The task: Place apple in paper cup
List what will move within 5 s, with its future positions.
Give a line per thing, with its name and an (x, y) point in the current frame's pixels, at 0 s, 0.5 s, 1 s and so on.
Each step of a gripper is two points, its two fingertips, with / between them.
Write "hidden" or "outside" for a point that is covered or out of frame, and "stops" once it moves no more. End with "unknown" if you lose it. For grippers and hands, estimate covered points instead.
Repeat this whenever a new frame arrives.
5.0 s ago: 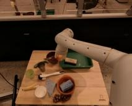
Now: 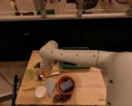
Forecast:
red-yellow apple: (46, 73) (45, 75) (44, 76) (43, 78) (42, 79) (41, 81) (41, 81) (40, 82) (39, 84) (39, 86) (39, 88)
robot's right gripper: (46, 76)/(45, 76) (45, 77)/(44, 77) (43, 79)/(42, 79) (43, 80)/(42, 80) (41, 82)/(40, 82) (42, 83)/(39, 83) (41, 84)/(39, 84) (40, 85)/(38, 85) (39, 87)/(37, 87) (38, 90)/(36, 90) (39, 92)/(37, 92)

